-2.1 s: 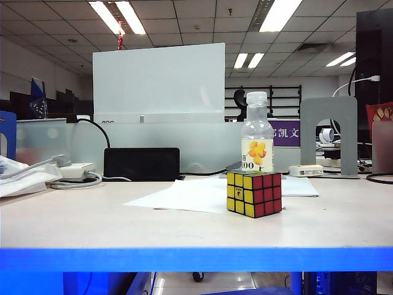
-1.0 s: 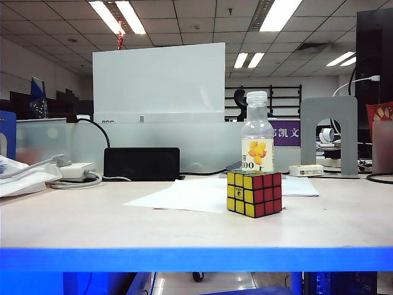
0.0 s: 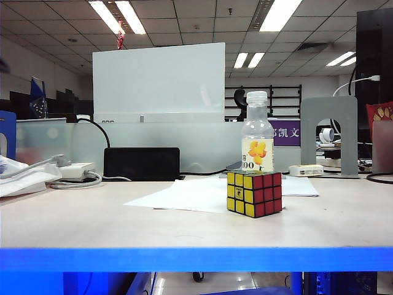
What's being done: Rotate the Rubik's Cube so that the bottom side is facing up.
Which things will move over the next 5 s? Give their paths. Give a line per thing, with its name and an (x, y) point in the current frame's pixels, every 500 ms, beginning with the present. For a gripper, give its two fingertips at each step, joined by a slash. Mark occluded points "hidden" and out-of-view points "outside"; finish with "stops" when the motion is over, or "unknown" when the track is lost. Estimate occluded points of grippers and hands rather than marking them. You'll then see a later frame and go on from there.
robot's left gripper: outside/(7, 73) (28, 84)/(48, 52) (59, 83)/(84, 56) (48, 83)/(75, 56) (44, 80)/(71, 54) (39, 86)/(67, 60) (36, 89)/(65, 63) (36, 89)/(64, 64) stops
robot's right gripper: outside (367, 25)/(387, 51) (324, 55)/(351, 77) (286, 83)/(318, 101) (251, 103)/(288, 120) (235, 139)/(272, 145) (234, 156)/(271, 162) (232, 160)/(268, 165) (232, 182)/(266, 185) (234, 182)/(263, 184) (234, 194)/(266, 195)

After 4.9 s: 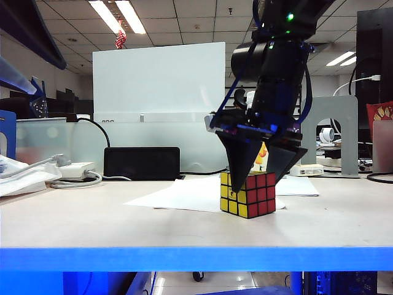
Rubik's Cube: (248, 194) (246, 193) (221, 186) (191, 135) (171, 90) (161, 51) (154, 21) (150, 1) (147, 0) (142, 0) (128, 0)
robot's left gripper: (34, 90)/(62, 66) (34, 90)/(62, 66) (34, 90)/(62, 67) (32, 95)/(59, 77) (36, 103)/(66, 86) (49, 85)/(75, 74) (86, 45)/(103, 31) (100, 1)/outside (109, 18)/outside (124, 12)/outside (136, 18)/(154, 2)
robot's right gripper: (233, 189)/(265, 191) (238, 196)/(264, 198) (214, 186)/(241, 197) (180, 138)/(206, 161) (159, 70)/(180, 106) (152, 16)/(166, 63) outside/(158, 38) outside/(152, 6) outside/(149, 0) outside/(149, 0) outside/(129, 1)

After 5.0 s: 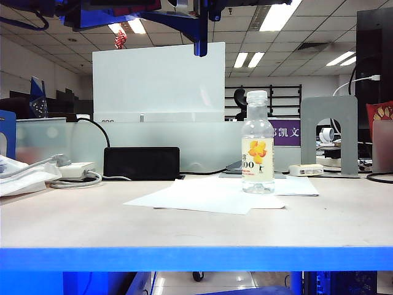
Rubik's Cube: (128, 0) (127, 0) (121, 7) (111, 11) (98, 0) (83, 0) (80, 16) (62, 42) (42, 64) (42, 98) (71, 126)
robot's left gripper: (136, 18)/(154, 2) (138, 16)/(150, 5) (135, 19)/(149, 8) (121, 38)/(136, 26) (106, 25)/(123, 9) (82, 22)/(103, 7) (73, 47)/(99, 33) (54, 67)/(85, 57) (16, 89)/(51, 81) (10, 124)/(50, 117) (38, 156)/(77, 152)
robot's right gripper: outside/(129, 1) outside/(129, 7) outside/(136, 28) (196, 3)/(207, 52) outside/(221, 0) outside outside outside outside outside outside

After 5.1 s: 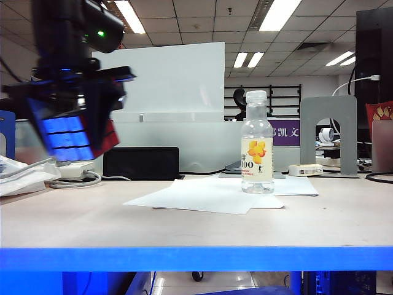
Rubik's Cube: (80, 135) (126, 128) (163, 136) (199, 145) (202, 168) (202, 187) (204, 196) stops
robot's left gripper: (55, 157)/(93, 152) (110, 145)/(144, 136) (145, 158)/(180, 147) (187, 177)/(223, 166) (188, 193)/(225, 184) (186, 211)/(223, 204) (177, 218)/(232, 208) (200, 131)/(243, 119) outside outside outside

